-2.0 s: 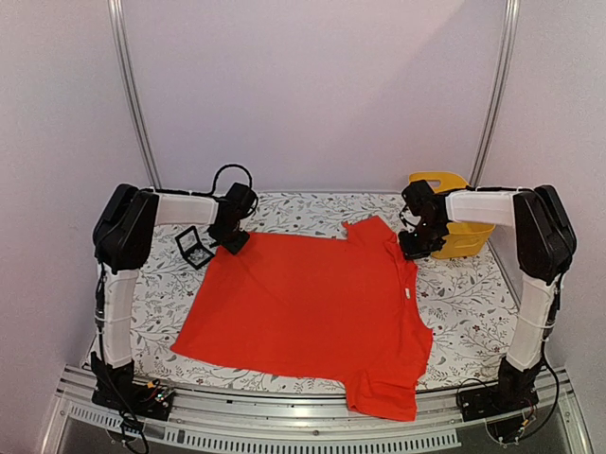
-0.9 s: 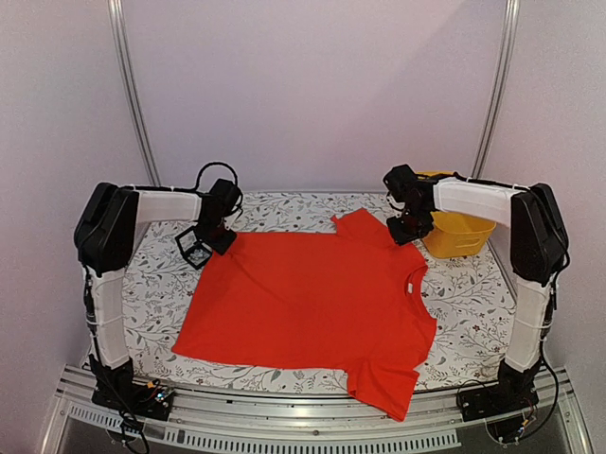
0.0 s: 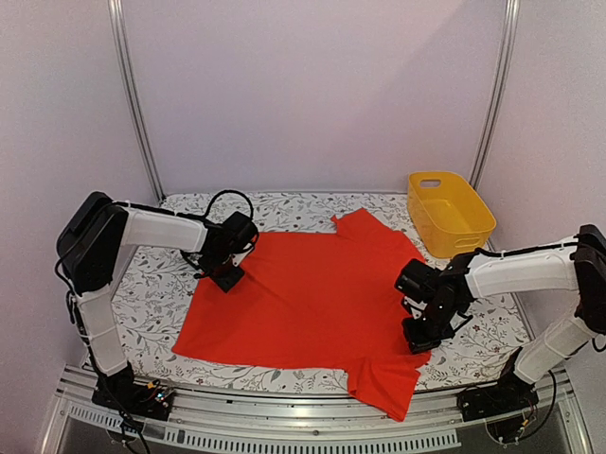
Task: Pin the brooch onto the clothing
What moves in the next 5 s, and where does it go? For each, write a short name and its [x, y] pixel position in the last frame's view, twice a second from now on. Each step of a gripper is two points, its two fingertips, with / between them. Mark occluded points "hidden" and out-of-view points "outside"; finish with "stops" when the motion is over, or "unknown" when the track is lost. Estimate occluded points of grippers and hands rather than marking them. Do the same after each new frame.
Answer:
sparkly gold brooch: hidden hidden [197, 255] hidden hidden hidden hidden hidden hidden hidden [323, 253]
robot's left gripper: [215, 272]/[228, 284] [215, 271]/[228, 283] [206, 240]/[222, 249] [192, 248]/[212, 246] [189, 254]/[205, 248] [188, 255]/[204, 250] [191, 255]/[203, 250] [190, 250]/[201, 246] [195, 242]/[207, 239] [253, 223]/[266, 226] [314, 247]/[325, 260]
robot's right gripper: [415, 350]/[415, 350] [424, 335]/[424, 335] [416, 363]/[416, 363] [392, 326]/[408, 323] [391, 332]/[405, 328] [391, 332]/[405, 328] [392, 332]/[406, 328] [393, 332]/[407, 328] [389, 325]/[404, 321] [371, 233]/[383, 234] [350, 228]/[358, 231]

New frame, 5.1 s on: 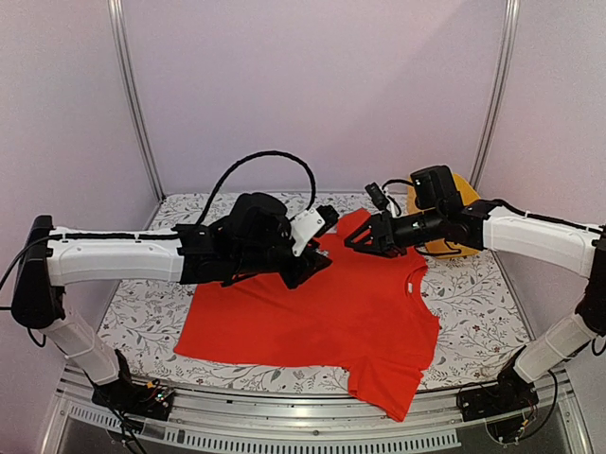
sparkly gold brooch: [323, 253] [325, 253] [323, 252] [323, 250] [327, 240] [332, 221] [336, 210] [336, 207] [336, 205] [335, 205] [333, 192]
robot's left gripper: [319, 248]/[329, 262] [325, 247]/[334, 262] [324, 247]/[333, 262] [319, 241]/[335, 266] [287, 241]/[302, 278] [325, 249]/[331, 271] [326, 219]/[334, 233] [328, 219]/[333, 230] [332, 210]/[334, 215] [332, 211]/[332, 212] [324, 212]/[324, 212]
robot's right gripper: [345, 244]/[353, 248] [331, 250]/[335, 253] [328, 253]/[330, 254] [326, 254]/[326, 254] [331, 236]/[331, 236] [337, 218]/[337, 218] [341, 212]/[341, 212] [343, 207]/[343, 207] [342, 208]/[342, 208] [342, 207]/[342, 207] [349, 188]/[361, 199]

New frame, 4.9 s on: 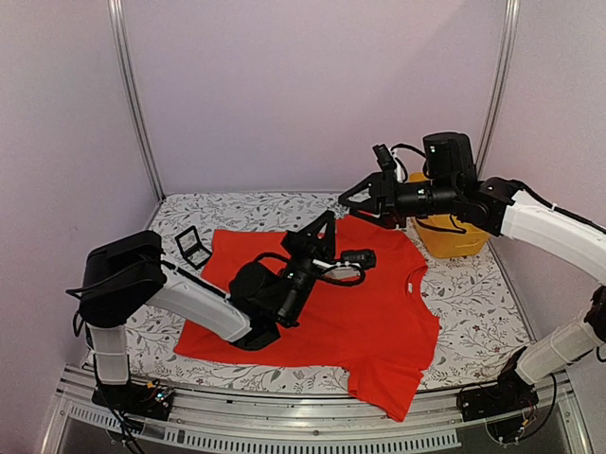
sparkly gold brooch: [334, 205] [329, 155] [356, 200] [362, 219] [363, 222] [360, 222] [358, 221] [355, 219] [354, 218] [355, 202] [362, 189]
robot's left gripper: [331, 214]/[331, 214] [320, 166]/[320, 166] [347, 213]/[347, 213] [355, 227]/[355, 227] [355, 227]/[355, 227] [355, 230]/[355, 230] [350, 225]/[350, 225] [348, 226]/[348, 226] [349, 220]/[350, 223] [333, 209]/[341, 230] [349, 192]/[355, 206]
robot's right gripper: [340, 200]/[350, 210] [382, 163]/[394, 165] [405, 184]/[402, 169] [396, 206]/[388, 188] [375, 217]/[371, 205] [366, 220]/[366, 220] [359, 214]/[359, 214] [359, 219]/[359, 219] [358, 217]/[358, 217] [366, 202]/[366, 202] [370, 187]/[370, 187]

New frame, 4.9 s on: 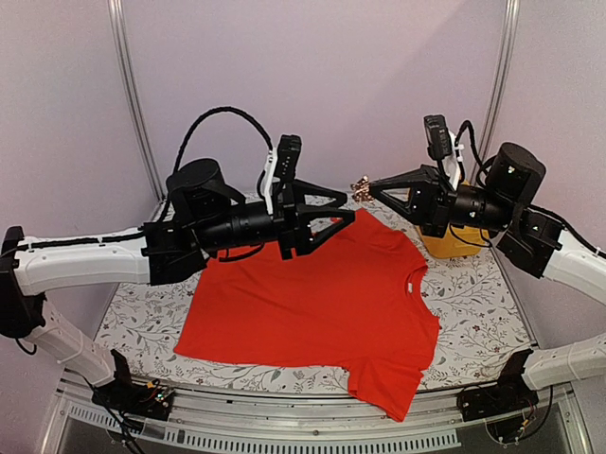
sparkly gold brooch: [362, 189] [364, 187] [367, 191] [368, 201] [366, 212] [364, 214] [374, 213] [387, 259] [396, 267] stops
robot's left gripper: [346, 197]/[353, 213] [360, 185]/[361, 189] [362, 195]/[362, 195] [362, 197]/[362, 197] [361, 213]/[361, 213] [360, 208]/[363, 220] [340, 198]/[355, 226] [315, 258]/[331, 279] [312, 285]/[330, 304] [335, 304]/[346, 323] [348, 318]/[351, 339]
robot's right gripper: [370, 189]/[370, 189] [370, 186]/[370, 186] [377, 189]/[376, 178] [377, 204]/[377, 190] [368, 215]/[368, 211] [367, 216]/[367, 216] [379, 215]/[379, 215] [392, 262]/[392, 262] [401, 266]/[401, 266] [394, 266]/[394, 266] [397, 270]/[397, 270]

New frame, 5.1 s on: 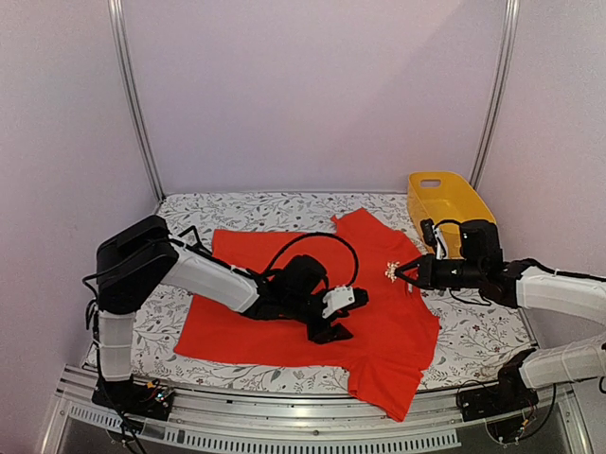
sparkly gold brooch: [392, 270] [391, 278] [393, 275] [394, 277] [391, 284] [385, 292] [376, 303] [373, 306] [370, 309] stops
robot's left gripper: [348, 316]/[351, 336] [357, 314]/[360, 330] [363, 326]/[364, 331] [363, 329]/[363, 329] [365, 324]/[365, 324] stops
robot's right gripper: [397, 272]/[397, 272] [396, 279]/[396, 279] [397, 277]/[397, 277] [398, 278]/[398, 278] [395, 279]/[395, 279] [388, 293]/[388, 293] [382, 302]/[382, 302] [377, 306]/[377, 306] [375, 309]/[375, 309] [373, 306]/[373, 306] [371, 304]/[371, 304]

